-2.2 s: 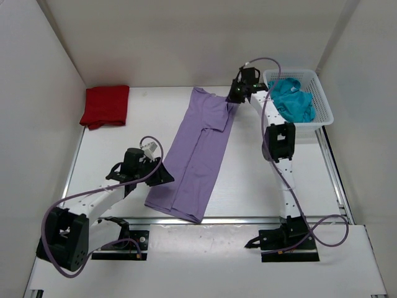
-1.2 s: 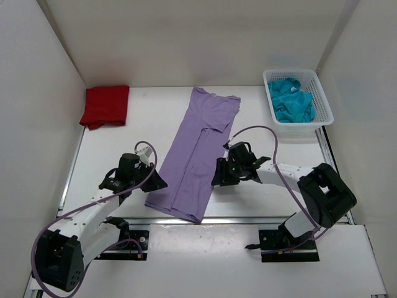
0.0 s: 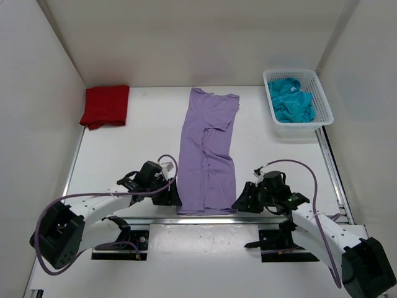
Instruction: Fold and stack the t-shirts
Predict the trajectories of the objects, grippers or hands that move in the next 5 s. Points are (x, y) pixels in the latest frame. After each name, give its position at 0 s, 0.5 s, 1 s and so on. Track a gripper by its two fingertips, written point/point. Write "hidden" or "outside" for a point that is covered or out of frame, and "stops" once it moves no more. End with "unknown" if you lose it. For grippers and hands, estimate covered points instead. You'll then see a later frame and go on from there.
purple t-shirt: (207, 153) (207, 155) (208, 154) (211, 142) (212, 138) stops
robot's left gripper: (172, 204)/(182, 204) (178, 211)/(178, 211) (174, 205)/(174, 205) (181, 154)/(181, 154) (186, 133)/(187, 132) (187, 136)/(191, 133) (187, 165)/(190, 163) (184, 169)/(187, 167) (177, 171)/(182, 168) (174, 172)/(182, 167) (180, 169)/(184, 166)
robot's right gripper: (233, 208)/(238, 210) (231, 214)/(231, 214) (230, 216)/(230, 216) (241, 158)/(241, 158) (239, 139)/(239, 139) (234, 136)/(234, 136) (209, 145)/(209, 145) (216, 110)/(216, 110) (210, 150)/(210, 150) (232, 174)/(232, 174) (233, 174)/(238, 176)

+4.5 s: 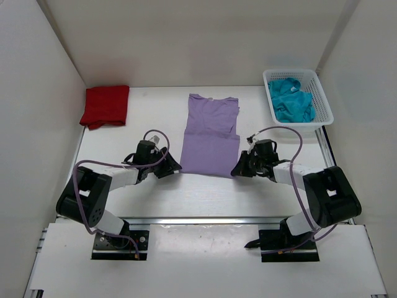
purple t-shirt: (211, 136) (211, 136) (208, 150) (203, 164) (203, 151) (206, 145) (205, 148) (205, 149) (205, 150) (204, 149) (209, 149)
robot's left gripper: (173, 172)/(181, 167) (179, 169)/(184, 166) (181, 172)/(181, 172) (171, 186)/(171, 186) (175, 131)/(175, 131) (171, 123)/(177, 116) (186, 164)/(192, 161) (187, 152)/(192, 149) (181, 140)/(185, 136) (167, 139)/(175, 132) (175, 155)/(185, 149)
robot's right gripper: (231, 173)/(231, 173) (233, 174)/(238, 175) (232, 177)/(232, 177) (230, 199)/(230, 199) (230, 129)/(230, 129) (226, 111)/(230, 113) (224, 157)/(224, 157) (223, 146)/(223, 146) (219, 130)/(219, 130) (216, 123)/(221, 125) (221, 144)/(228, 145)

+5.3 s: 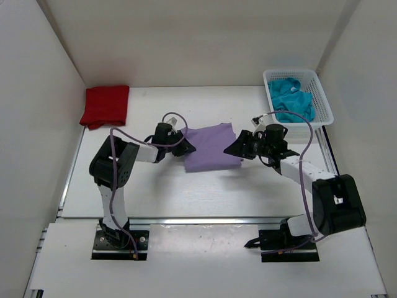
purple t-shirt: (211, 148) (189, 128) (112, 110) (107, 110) stops
teal t-shirt: (291, 101) (291, 101) (291, 101) (291, 101) (291, 101) (290, 101) (287, 93) (271, 88) (224, 125) (214, 148) (193, 129)
robot's left gripper: (193, 150)/(195, 149) (182, 95)/(183, 94) (97, 129)/(98, 112) (117, 120)/(119, 114) (201, 154)/(201, 154) (192, 181)/(196, 181) (192, 176)/(195, 176) (183, 163)/(186, 161) (156, 149)/(161, 146) (169, 168)/(175, 165) (155, 165)/(159, 160)
robot's right gripper: (225, 151)/(232, 152) (231, 154)/(237, 156) (225, 160)/(231, 161) (225, 155)/(225, 155) (292, 94)/(292, 94) (280, 103)/(290, 108) (282, 94)/(282, 94) (272, 29)/(272, 29) (237, 88)/(237, 88) (227, 99)/(227, 99) (170, 53)/(170, 53)

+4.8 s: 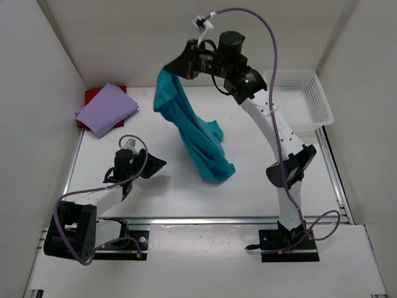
teal t-shirt: (194, 130) (190, 127) (199, 141) (203, 145) (204, 144) (189, 147) (183, 151) stops
robot's left gripper: (161, 166)/(166, 162) (137, 155)/(141, 149) (156, 164)/(162, 159) (158, 164)/(164, 157) (163, 151)/(163, 151) (147, 130)/(147, 130) (136, 107)/(136, 107) (154, 116)/(158, 113) (122, 164)/(127, 157) (126, 171)/(131, 162) (131, 160)/(131, 160)
robot's right gripper: (167, 66)/(167, 66) (221, 81)/(221, 81) (239, 131)/(244, 134) (224, 132)/(227, 132) (228, 144)/(229, 143) (226, 128)/(226, 128) (238, 120)/(238, 120) (238, 125)/(242, 126) (228, 166)/(229, 166) (233, 175)/(235, 175) (239, 181)/(245, 182)

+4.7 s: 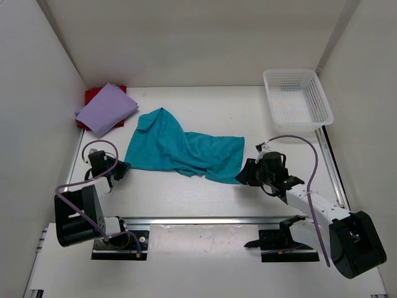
teal t-shirt: (182, 150) (185, 149) (187, 148) (200, 145) (207, 127) (202, 134) (195, 118) (191, 113) (196, 134) (199, 142) (197, 135)
robot's left gripper: (128, 167)/(129, 164) (133, 156)/(133, 156) (136, 154)/(136, 154) (136, 94)/(136, 94) (115, 81)/(115, 81) (141, 80)/(141, 80) (114, 51)/(114, 51) (130, 142)/(130, 142) (130, 170)/(130, 170) (132, 153)/(132, 153) (133, 138)/(134, 137)
robot's right gripper: (237, 178)/(241, 178) (234, 181)/(240, 181) (239, 179)/(239, 179) (267, 109)/(267, 109) (288, 48)/(288, 48) (264, 56)/(264, 56) (296, 14)/(296, 14) (265, 159)/(265, 159) (252, 187)/(252, 187) (256, 157)/(256, 157) (250, 133)/(250, 133)

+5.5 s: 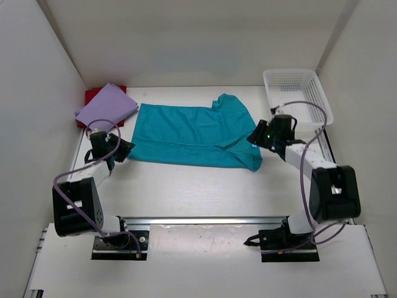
teal t-shirt: (197, 134) (197, 134) (197, 134) (197, 134) (197, 134) (198, 133) (199, 134) (201, 144) stops
robot's left gripper: (130, 151)/(134, 144) (137, 164)/(139, 159) (135, 161)/(135, 161) (133, 160)/(133, 160) (134, 155)/(134, 155) (147, 154)/(147, 154) (173, 146)/(173, 146) (156, 168)/(156, 168) (167, 156)/(168, 155) (167, 164)/(168, 164) (167, 165)/(168, 164)
robot's right gripper: (249, 138)/(252, 140) (249, 155)/(252, 156) (249, 152)/(249, 152) (250, 153)/(252, 154) (249, 149)/(249, 149) (252, 135)/(253, 135) (248, 151)/(248, 151) (257, 170)/(257, 170) (239, 150)/(239, 150) (230, 156)/(230, 156) (228, 137)/(228, 137)

